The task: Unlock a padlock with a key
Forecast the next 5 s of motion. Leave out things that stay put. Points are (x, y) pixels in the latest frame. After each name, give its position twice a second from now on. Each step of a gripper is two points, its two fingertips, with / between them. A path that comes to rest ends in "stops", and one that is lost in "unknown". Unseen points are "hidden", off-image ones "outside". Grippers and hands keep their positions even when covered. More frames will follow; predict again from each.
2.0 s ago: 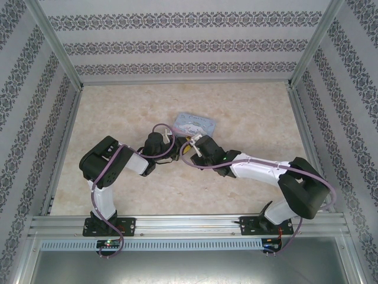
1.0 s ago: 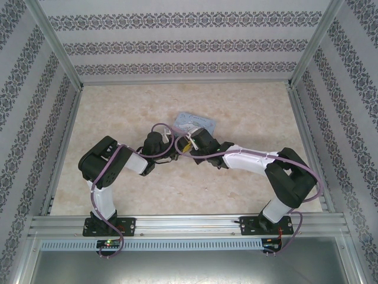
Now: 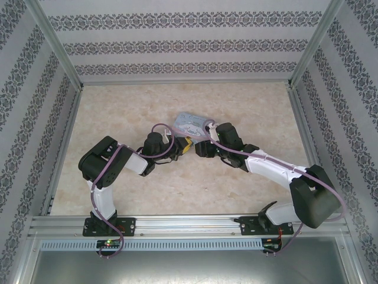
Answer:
robot's left gripper: (192, 142)/(192, 142) (192, 143)/(192, 142) (192, 143)/(192, 142) (191, 142)/(192, 142) (191, 143)/(191, 143) (191, 145)/(191, 144) (188, 149)/(190, 146) (186, 152)/(190, 144) (179, 133)/(185, 126) (169, 124)/(179, 118) (167, 128)/(177, 123)
robot's right gripper: (195, 145)/(204, 143) (190, 151)/(198, 146) (192, 150)/(197, 145) (191, 146)/(194, 143) (191, 146)/(192, 145) (187, 148)/(195, 145) (192, 144)/(200, 145) (198, 128)/(205, 131) (198, 136)/(205, 138) (195, 141)/(200, 142) (193, 141)/(198, 142)

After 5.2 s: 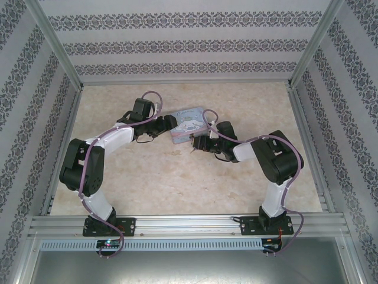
light blue cartoon tin box: (189, 125) (189, 125) (190, 125) (191, 125) (191, 125) (193, 124) (195, 122) stops
small teal padlock: (194, 142) (193, 141) (194, 142) (195, 142) (196, 142) (199, 140) (203, 136) (210, 132) (221, 132) (240, 140) (243, 143)
small silver keys: (193, 150) (192, 150) (192, 150) (192, 150) (193, 149) (195, 146) (200, 142) (207, 137) (218, 137) (234, 143) (237, 146)
robot's left gripper: (167, 129)/(177, 123) (167, 129)/(177, 124) (166, 126)/(178, 123) (170, 130)/(183, 131) (172, 130)/(185, 131) (175, 129)/(187, 130) (178, 128)/(189, 129) (181, 127)/(191, 128) (181, 127)/(192, 128) (179, 129)/(192, 130) (163, 112)/(183, 113)
robot's right gripper: (192, 141)/(197, 142) (192, 141)/(195, 142) (194, 142)/(195, 142) (196, 142)/(196, 142) (198, 140)/(198, 140) (200, 138)/(200, 138) (206, 132)/(207, 132) (212, 128)/(212, 128) (222, 127)/(222, 128) (242, 136)/(246, 141) (256, 121)/(267, 136)

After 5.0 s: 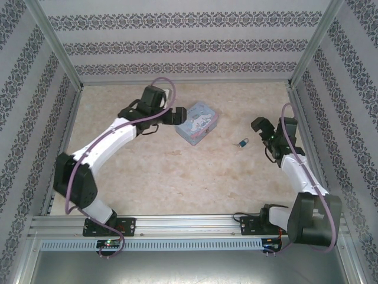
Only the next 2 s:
robot's left gripper: (164, 113)/(184, 113) (116, 114)/(138, 112) (104, 134)/(125, 131) (113, 133)/(133, 132) (114, 132)/(134, 132)
robot's right gripper: (256, 122)/(267, 136) (261, 114)/(281, 123) (251, 128)/(272, 131) (246, 127)/(266, 128) (246, 127)/(266, 128)

